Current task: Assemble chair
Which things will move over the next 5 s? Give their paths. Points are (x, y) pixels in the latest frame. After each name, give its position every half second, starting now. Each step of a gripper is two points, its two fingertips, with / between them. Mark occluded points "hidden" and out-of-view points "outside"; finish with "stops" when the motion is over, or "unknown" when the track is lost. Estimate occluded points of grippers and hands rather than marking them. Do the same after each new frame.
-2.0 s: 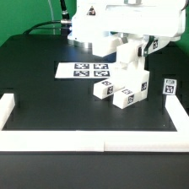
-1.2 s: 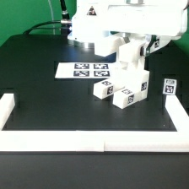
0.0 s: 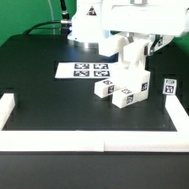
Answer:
white chair backrest: (143, 40) (143, 40) (143, 40) (143, 40) (141, 40) (141, 40) (144, 40) (145, 41) (146, 41) stops
white chair seat with legs: (126, 82) (126, 82) (126, 82) (126, 82) (127, 82) (127, 82) (128, 82) (129, 82) (130, 82) stops
gripper: (136, 53)/(147, 54) (136, 53)/(147, 54) (134, 52)/(144, 53) (134, 51)/(143, 53) (128, 50)/(137, 52) (128, 52)/(137, 53) (132, 51)/(141, 53) (132, 53)/(141, 55) (134, 53)/(140, 55) (132, 55)/(139, 57) (133, 55)/(139, 57)

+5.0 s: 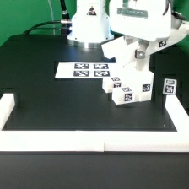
white chair backrest: (146, 42) (152, 41) (155, 42) (158, 48) (165, 59) (166, 62) stops
white chair seat with legs: (131, 82) (137, 81) (141, 81) (143, 80) (150, 75) (151, 74) stops
gripper: (133, 55)/(139, 57) (142, 54)/(149, 57) (142, 54)/(149, 57) (143, 53)/(154, 59) (141, 52)/(156, 60) (140, 52)/(156, 59) (146, 40)/(165, 43) (147, 40)/(166, 44) (158, 37)/(175, 40) (161, 39)/(179, 43) (162, 47)/(180, 52)

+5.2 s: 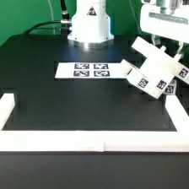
white chair backrest: (166, 62) (161, 65) (156, 68) (152, 71) (147, 71) (141, 71) (139, 71) (139, 72) stops
white chair seat with legs: (151, 74) (142, 76) (133, 77) (125, 78) (120, 79) (115, 81) (114, 83) (114, 85) (114, 87) stops
small white tagged cube nut: (170, 87) (166, 88) (162, 89) (158, 89) (153, 90) (148, 91) (146, 92) (146, 92) stops
gripper: (160, 51)/(178, 57) (152, 55)/(170, 61) (138, 57)/(157, 63) (138, 58)/(159, 63) (132, 58)/(153, 63) (120, 58)/(142, 63) (119, 58)/(142, 63) (111, 48)/(135, 52) (108, 47)/(132, 51) (104, 43)/(130, 47) (103, 46)/(128, 50)

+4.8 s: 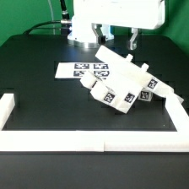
white chair backrest: (138, 73) (137, 72) (135, 71) (135, 70) (133, 70) stops
white chair seat with legs: (114, 87) (114, 88) (112, 91) (111, 92) (109, 95) stops
gripper: (103, 44)/(129, 48) (100, 48)/(125, 52) (95, 51)/(120, 55) (91, 53)/(117, 58) (83, 60)/(108, 66) (79, 62)/(104, 68) (80, 57)/(105, 62) (82, 55)/(108, 59) (89, 51)/(114, 54) (88, 43)/(110, 43) (92, 45)/(117, 44)

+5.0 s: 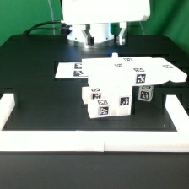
white chair backrest: (132, 70) (132, 70) (132, 70) (132, 70) (132, 70) (132, 70) (132, 71) (131, 74) (132, 75) (133, 75) (143, 80)
white chair seat with legs: (109, 95) (109, 95) (109, 95) (109, 95) (109, 95) (109, 95) (110, 97) (111, 101) (112, 103) (113, 103) (122, 110)
gripper: (92, 45)/(117, 44) (91, 47)/(117, 47) (91, 50)/(116, 51) (89, 52)/(114, 54) (89, 54)/(114, 57) (92, 58)/(116, 61) (89, 62)/(113, 66) (81, 65)/(105, 69) (76, 66)/(101, 71) (80, 66)/(105, 71) (90, 69)/(116, 73)

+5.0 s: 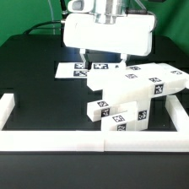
white chair backrest: (143, 80) (150, 83) (152, 84) (158, 87) (162, 91) stops
white chair seat with legs: (122, 110) (128, 114) (129, 114) (134, 116) (137, 118) stops
gripper: (90, 69)/(116, 73) (92, 74)/(119, 79) (92, 75)/(119, 79) (103, 74)/(130, 78) (115, 77)/(142, 81) (114, 77)/(141, 81) (114, 65)/(140, 67) (109, 64)/(135, 66) (107, 65)/(133, 67) (112, 68)/(140, 71) (119, 69)/(147, 72)

